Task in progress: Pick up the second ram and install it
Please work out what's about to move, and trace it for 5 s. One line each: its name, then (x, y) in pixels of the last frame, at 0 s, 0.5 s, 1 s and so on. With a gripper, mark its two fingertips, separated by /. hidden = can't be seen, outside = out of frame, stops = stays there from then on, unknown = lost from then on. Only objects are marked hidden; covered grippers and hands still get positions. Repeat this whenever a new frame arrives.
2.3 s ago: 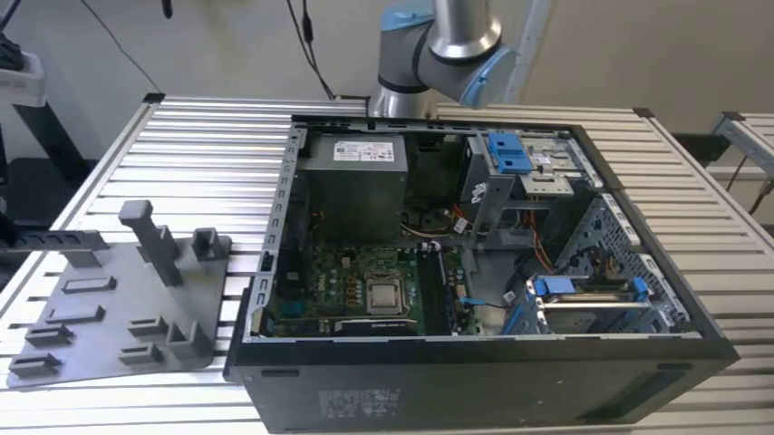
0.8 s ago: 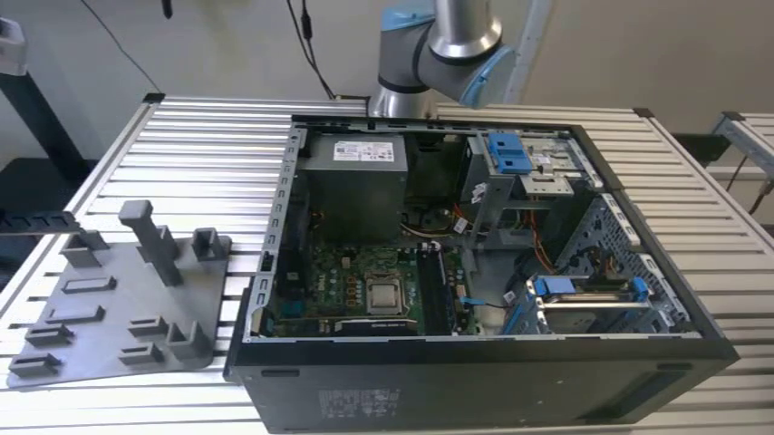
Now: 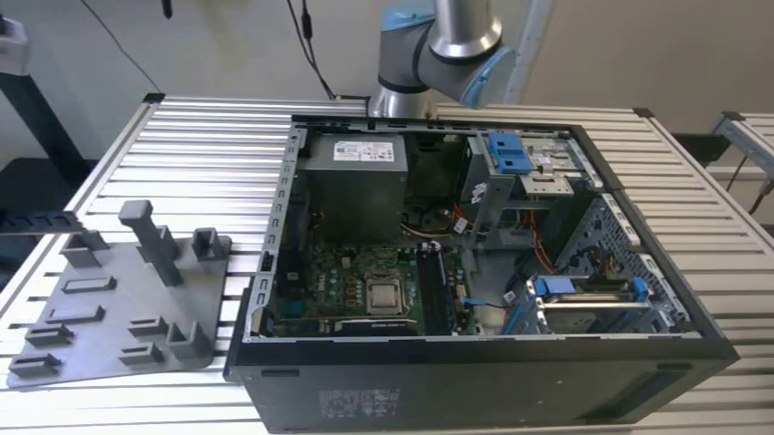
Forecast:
black RAM stick: (0, 225) (4, 225) (12, 224) (23, 222) (29, 222) (33, 222) (44, 221) (56, 220) (68, 219) (80, 219) (91, 218)
gripper: outside outside (8, 229)/(5, 233) (16, 227)/(13, 231) (25, 227)/(23, 231) (27, 227)/(25, 231) (39, 226)/(37, 230) (53, 225)/(51, 229) (65, 224)/(63, 228) (77, 223)/(75, 227) (87, 222)/(85, 226)

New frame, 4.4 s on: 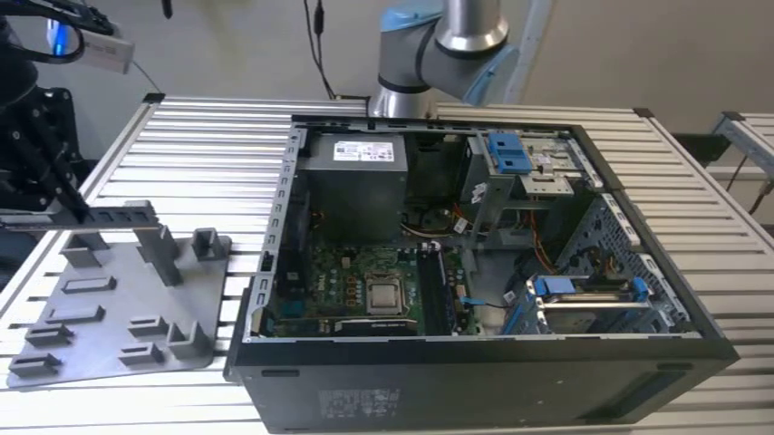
black RAM stick: (77, 219) (89, 218) (100, 217) (111, 216) (122, 215) (131, 215) (141, 214) (153, 212) (162, 211) (171, 210) (180, 210)
gripper: (74, 223)/(73, 227) (85, 222)/(83, 226) (95, 221)/(94, 225) (107, 220)/(105, 224) (118, 219)/(116, 223) (128, 218)/(127, 222) (138, 217)/(137, 220) (149, 216)/(148, 219) (160, 215)/(159, 218) (170, 214)/(168, 217) (179, 213)/(177, 216)

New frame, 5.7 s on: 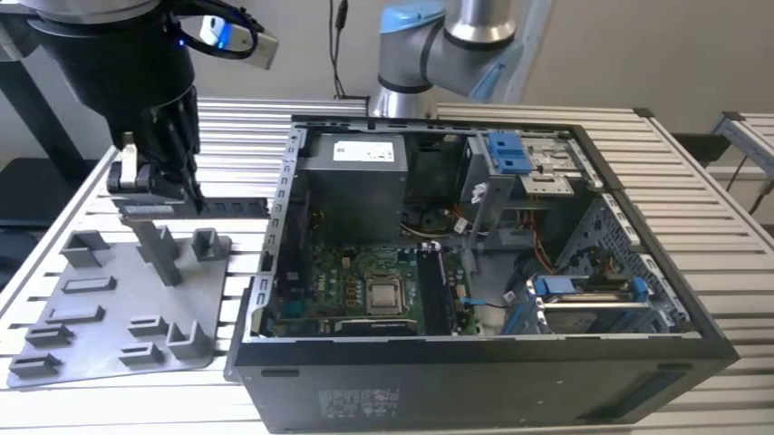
black RAM stick: (192, 209) (201, 208) (210, 208) (217, 207) (225, 206) (238, 205) (256, 203) (277, 202) (295, 200) (313, 199) (329, 198)
gripper: (191, 211)/(190, 215) (200, 210)/(199, 214) (208, 209)/(207, 213) (215, 209)/(214, 212) (223, 208)/(222, 211) (235, 206)/(234, 210) (253, 205)/(252, 208) (272, 203)/(272, 206) (291, 201)/(291, 204) (309, 199)/(309, 202) (325, 198)/(325, 201)

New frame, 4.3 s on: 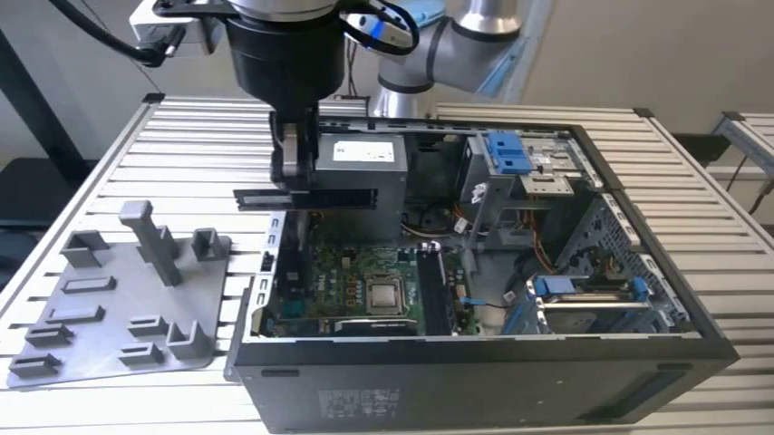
black RAM stick: (306, 199) (322, 199) (337, 197) (350, 196) (362, 195) (374, 193) (384, 193) (395, 192) (406, 192) (417, 191) (423, 191)
gripper: (302, 200)/(302, 203) (319, 198)/(319, 201) (334, 197)/(334, 200) (348, 195)/(348, 199) (360, 194)/(361, 197) (372, 193)/(372, 196) (383, 192)/(383, 195) (394, 191)/(394, 194) (405, 190)/(405, 193) (415, 189)/(416, 192) (421, 188)/(421, 192)

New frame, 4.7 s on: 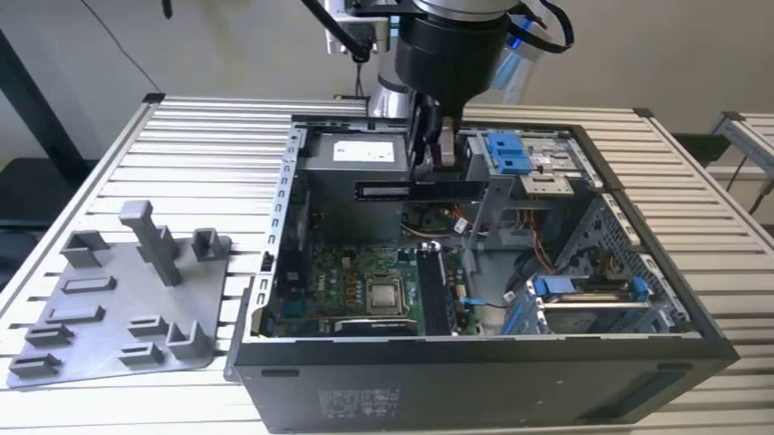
black RAM stick: (421, 191) (425, 191) (428, 190) (432, 190) (435, 189) (435, 188) (435, 186) (435, 182) (434, 175) (435, 171) (439, 171)
gripper: (418, 189)/(419, 192) (421, 188)/(422, 191) (421, 188)/(422, 191) (427, 188)/(428, 191) (433, 187)/(434, 190) (434, 185)/(434, 188) (433, 184)/(434, 187) (433, 181)/(433, 184) (431, 173)/(431, 175) (434, 168)/(434, 170) (442, 167)/(443, 169)

